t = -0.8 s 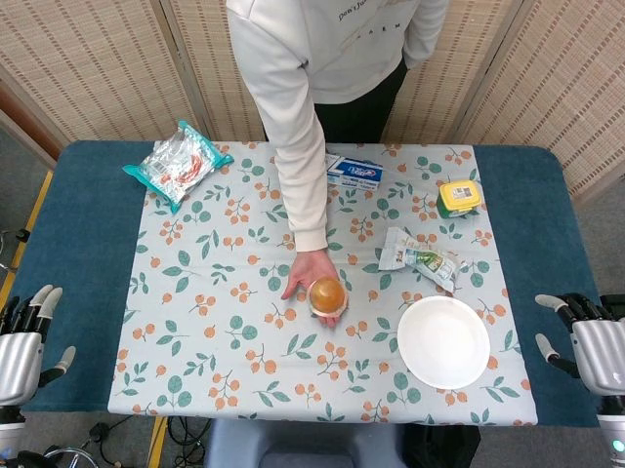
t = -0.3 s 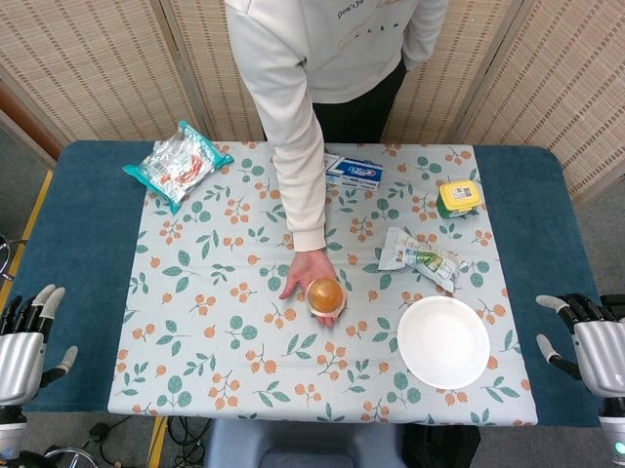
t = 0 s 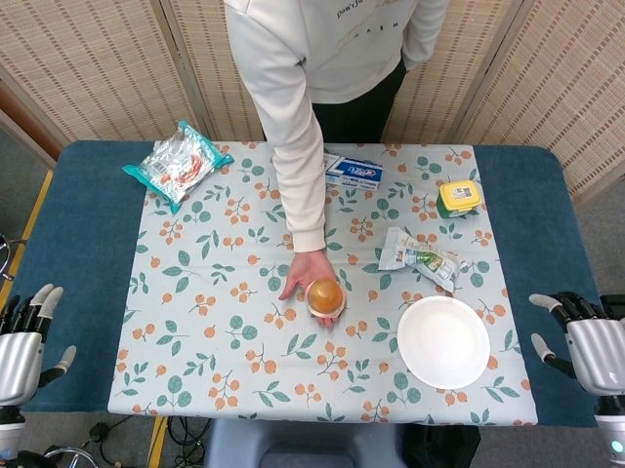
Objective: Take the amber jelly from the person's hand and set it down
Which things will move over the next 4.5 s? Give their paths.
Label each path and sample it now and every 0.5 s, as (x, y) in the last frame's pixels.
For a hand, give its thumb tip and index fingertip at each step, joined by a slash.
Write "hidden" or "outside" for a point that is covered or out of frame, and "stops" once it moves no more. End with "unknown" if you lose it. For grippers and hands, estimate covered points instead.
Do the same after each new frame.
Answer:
amber jelly cup: (325, 296) (325, 296) (324, 297) (321, 297) (320, 297) (327, 288) (354, 281) (365, 283) (361, 287) (361, 287)
left robot hand: (73, 347)/(61, 289) (71, 350)/(58, 291) (66, 354)/(51, 295) (60, 358)/(44, 299) stops
right robot hand: (534, 335)/(531, 297) (450, 322)/(433, 283) (374, 319)/(340, 273) (342, 321)/(299, 271) (332, 315)/(301, 278) (333, 302)/(314, 271) (358, 295)/(341, 263) (372, 294)/(351, 259) (382, 293)/(358, 255) (426, 288)/(409, 257)

